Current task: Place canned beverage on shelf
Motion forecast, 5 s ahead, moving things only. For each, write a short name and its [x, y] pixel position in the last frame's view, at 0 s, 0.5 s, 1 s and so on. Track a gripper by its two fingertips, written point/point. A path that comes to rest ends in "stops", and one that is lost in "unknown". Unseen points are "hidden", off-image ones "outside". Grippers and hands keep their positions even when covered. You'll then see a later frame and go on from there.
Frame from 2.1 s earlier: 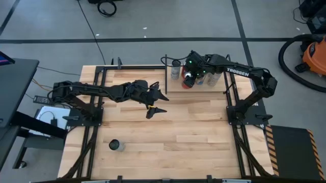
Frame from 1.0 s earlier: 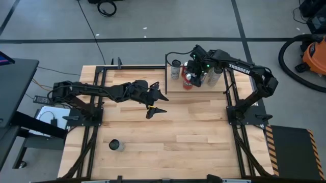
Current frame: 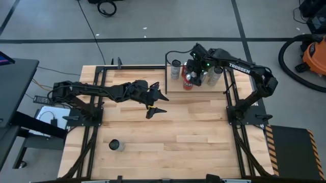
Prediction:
robot's left gripper: [169, 101]/[167, 111] [167, 98]/[166, 109] [159, 99]/[159, 109] [143, 111]/[146, 120] [131, 124]/[137, 133] [121, 133]/[130, 140] [111, 139]/[122, 143] [110, 142]/[122, 145] stops
robot's right gripper: [188, 82]/[190, 73] [186, 80]/[187, 69] [192, 92]/[191, 81] [198, 97]/[198, 85] [197, 103]/[198, 90] [195, 108]/[197, 95] [195, 109]/[196, 96] [195, 110]/[196, 97] [195, 110]/[195, 97] [196, 114]/[195, 101] [196, 116]/[195, 102]

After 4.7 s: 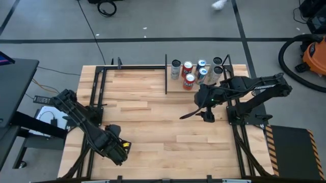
robot's left gripper: [109, 143]/[121, 146] [111, 143]/[122, 147] [111, 144]/[120, 148] [121, 134]/[127, 141] [135, 120]/[136, 128] [150, 107]/[146, 115] [154, 107]/[148, 114] [155, 109]/[147, 114] [152, 109]/[145, 115] stops
robot's right gripper: [196, 115]/[195, 102] [196, 116]/[195, 102] [196, 116]/[195, 102] [195, 113]/[195, 99] [194, 111]/[195, 98] [193, 108]/[195, 95] [193, 104]/[195, 91] stops

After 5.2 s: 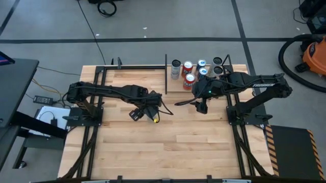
silver can with black lid: [151, 113] [151, 113] [151, 113] [151, 113] [151, 113] [151, 113] [151, 113] [151, 113] [151, 113] [152, 109] [166, 87]
robot's left gripper: [153, 105]/[145, 113] [148, 100]/[141, 110] [141, 103]/[135, 113] [138, 100]/[133, 111] [136, 96]/[131, 108] stops
robot's right gripper: [191, 104]/[193, 91] [188, 104]/[190, 90] [178, 110]/[177, 95] [160, 116]/[159, 102] [152, 117]/[151, 103] [151, 119]/[150, 105] [150, 118]/[149, 105] [150, 119]/[149, 105] [150, 119]/[149, 107] [151, 114]/[151, 105] [163, 88]/[165, 78]

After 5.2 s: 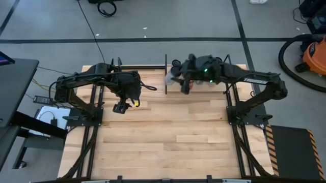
silver can with black lid: [173, 76] [178, 81] stops
robot's left gripper: [135, 95]/[132, 107] [135, 95]/[132, 107] [135, 95]/[132, 107] [136, 95]/[132, 107] [135, 95]/[132, 107] [135, 95]/[132, 107] [135, 95]/[132, 107] [135, 95]/[132, 107] [129, 94]/[126, 107] [123, 99]/[121, 111] [127, 103]/[124, 115]
robot's right gripper: [171, 78]/[174, 68] [177, 83]/[178, 74] [175, 86]/[176, 78] [174, 84]/[175, 76] [175, 82]/[175, 75] [174, 83]/[175, 73] [174, 82]/[175, 71] [175, 78]/[177, 66] [186, 81]/[187, 68] [203, 89]/[203, 74] [200, 100]/[199, 86]

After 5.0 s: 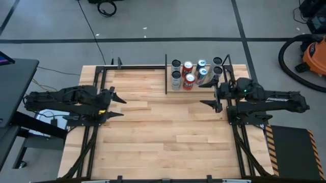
robot's left gripper: [127, 103]/[124, 115] [130, 103]/[127, 115] [134, 109]/[132, 119] [134, 111]/[132, 121] [134, 111]/[132, 122] [133, 112]/[132, 122] [133, 112]/[132, 122] [133, 110]/[131, 120] [129, 104]/[127, 115] [127, 102]/[125, 113] [127, 102]/[125, 113]
robot's right gripper: [200, 100]/[199, 86] [198, 108]/[196, 95] [197, 111]/[195, 98] [197, 112]/[195, 100] [196, 113]/[194, 101] [196, 114]/[194, 102] [196, 114]/[194, 102] [199, 111]/[198, 98] [204, 107]/[203, 93] [210, 105]/[209, 91] [214, 103]/[212, 89]

